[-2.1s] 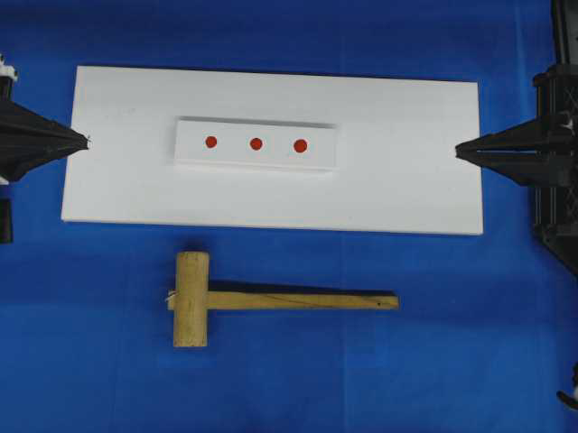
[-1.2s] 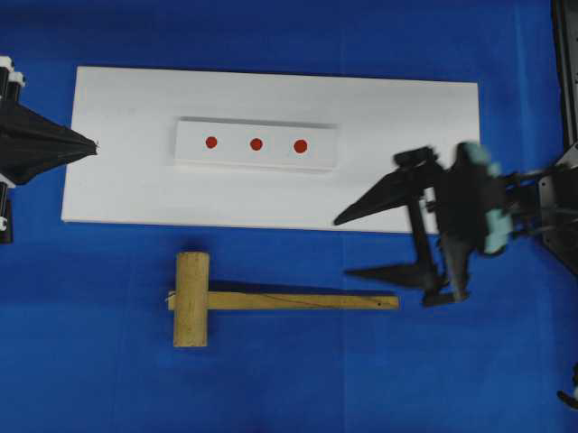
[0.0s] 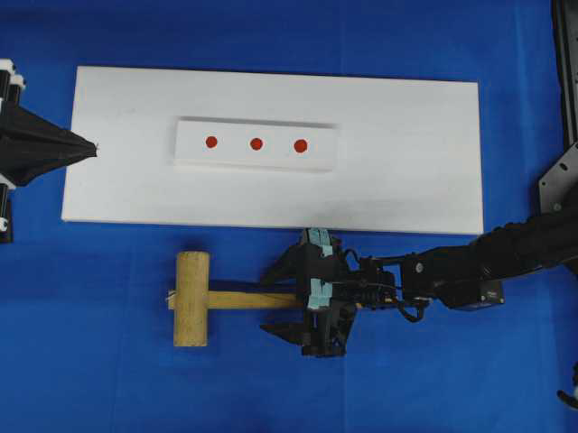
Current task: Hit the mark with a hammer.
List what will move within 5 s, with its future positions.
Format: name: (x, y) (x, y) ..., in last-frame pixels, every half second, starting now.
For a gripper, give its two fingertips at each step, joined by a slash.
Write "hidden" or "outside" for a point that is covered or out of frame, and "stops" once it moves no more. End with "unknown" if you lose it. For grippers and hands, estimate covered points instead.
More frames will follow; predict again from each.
wooden mallet: (283, 300) (283, 300) (275, 296) (275, 284) (276, 202) (282, 149) (273, 142) (263, 143) stops
robot's left gripper: (94, 144)/(93, 149) (95, 146)/(94, 151) (96, 148)/(96, 152) (93, 152)/(93, 156) (93, 152)/(93, 157) (94, 153)/(93, 158) (94, 154)/(93, 159) (94, 153)/(93, 158) (91, 149)/(90, 154) (99, 113)/(86, 184) (143, 111)/(136, 179)
robot's right gripper: (261, 334)/(268, 281) (264, 312)/(265, 302) (253, 303)/(254, 293) (255, 288)/(255, 277) (251, 205)/(252, 194) (257, 156)/(259, 145) (250, 145)/(250, 133) (242, 142)/(241, 131) stops

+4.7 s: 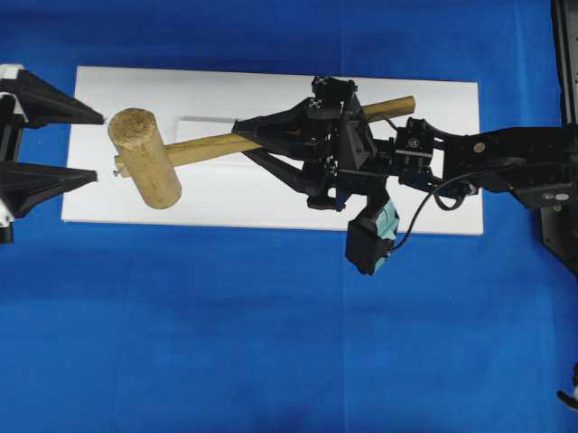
wooden mallet: (262, 146) (261, 147) (260, 146) (259, 144) (257, 146) (255, 147) (254, 151) (254, 152) (256, 151) (265, 153) (283, 152)
robot's left gripper: (106, 109)/(95, 179) (162, 112)/(157, 180) (182, 119)/(179, 175) (181, 131)/(179, 164) (169, 131)/(167, 164) (170, 134)/(168, 172) (171, 141)/(169, 181) (171, 141)/(169, 181) (172, 141)/(170, 181) (168, 125)/(164, 196) (104, 124)/(98, 196)
robot's right gripper: (241, 143)/(241, 133) (241, 144)/(240, 134) (241, 141)/(240, 131) (239, 140)/(238, 130) (238, 161)/(232, 105) (251, 178)/(248, 98) (255, 183)/(257, 107) (255, 148)/(255, 141) (256, 152)/(256, 145) (259, 156)/(260, 150) (288, 156)/(288, 150)

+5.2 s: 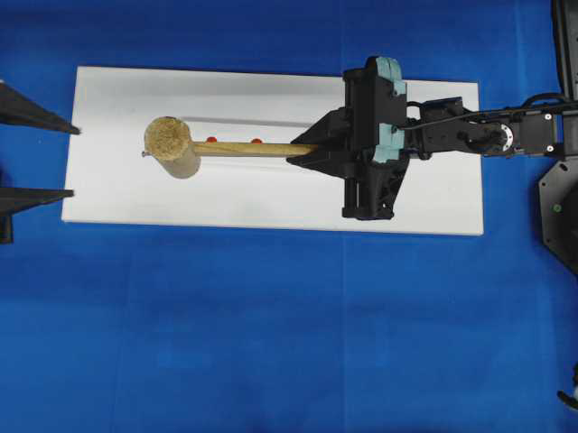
wooden mallet: (291, 150) (294, 135) (298, 133) (302, 131) (313, 127) (350, 116) (345, 147) (359, 129) (381, 139) (397, 144) (394, 133)
robot's right gripper: (290, 157)/(291, 151) (294, 137)/(295, 131) (298, 116)/(299, 111) (307, 153)/(308, 148) (312, 133)/(314, 128) (352, 130)/(353, 124) (348, 162)/(350, 157) (360, 141)/(361, 136) (404, 130)/(405, 125) (397, 165)/(398, 160) (396, 139)/(397, 134)

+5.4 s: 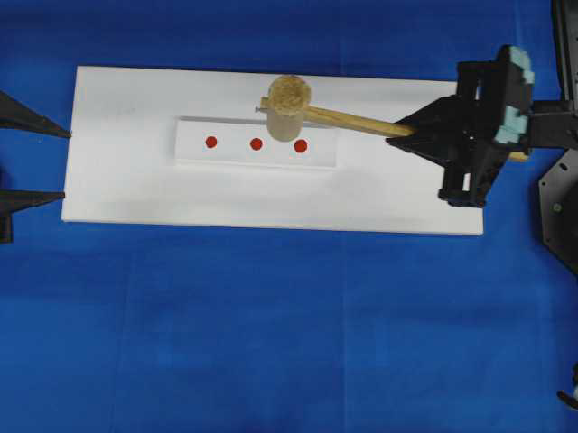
wooden mallet: (392, 124) (325, 139) (306, 144) (294, 148) (294, 149) (294, 152) (294, 153) (287, 161) (287, 162) (291, 163) (297, 172)
robot's left gripper: (71, 129)/(63, 200) (71, 125)/(64, 195) (79, 125)/(74, 195) (138, 106)/(140, 176) (210, 107)/(213, 179) (217, 130)/(218, 167) (219, 139)/(220, 175) (219, 142)/(220, 178) (224, 142)/(229, 171) (224, 154)/(232, 160) (224, 162)/(231, 168)
robot's right gripper: (390, 140)/(392, 135) (323, 152)/(324, 146) (300, 154)/(301, 149) (295, 162)/(296, 156) (295, 161)/(296, 155) (295, 161)/(296, 155) (295, 164)/(296, 158) (288, 190)/(295, 124) (286, 195)/(292, 128) (287, 195)/(291, 128) (287, 177)/(289, 146)

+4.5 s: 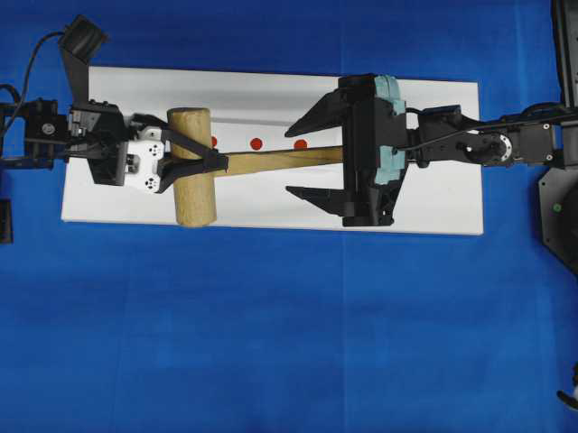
wooden mallet: (291, 162) (297, 172) (293, 168) (298, 169) (306, 169) (314, 171) (294, 245) (281, 280) (278, 310) (278, 309) (283, 309)
robot's left gripper: (224, 153)/(232, 160) (224, 162)/(231, 168) (216, 157)/(223, 163) (199, 149)/(217, 160) (163, 145)/(174, 155) (129, 134)/(136, 146) (129, 107)/(135, 165) (128, 106)/(132, 168) stops
robot's right gripper: (287, 195)/(291, 127) (287, 178)/(289, 144) (288, 172)/(288, 163) (290, 173)/(290, 164) (298, 175)/(299, 167) (301, 182)/(302, 174) (278, 256)/(278, 248) (265, 289)/(266, 281) (266, 317)/(267, 309) stops

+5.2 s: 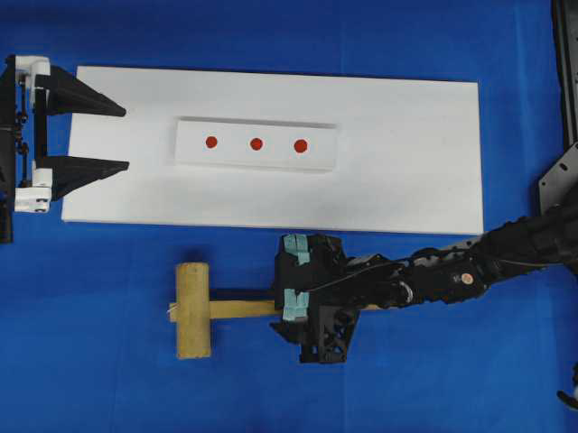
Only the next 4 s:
robot's left gripper: (127, 108)/(131, 169) (127, 108)/(131, 169) (117, 102)/(120, 165) (115, 104)/(118, 167) (112, 104)/(115, 167) (89, 113)/(87, 179) (73, 120)/(71, 186) (69, 125)/(66, 190) (69, 126)/(66, 190)
robot's right gripper: (267, 328)/(272, 293) (265, 335)/(271, 282) (277, 327)/(280, 269) (282, 218)/(295, 166) (303, 189)/(315, 136) (399, 174)/(405, 114) (461, 182)/(466, 124) stops

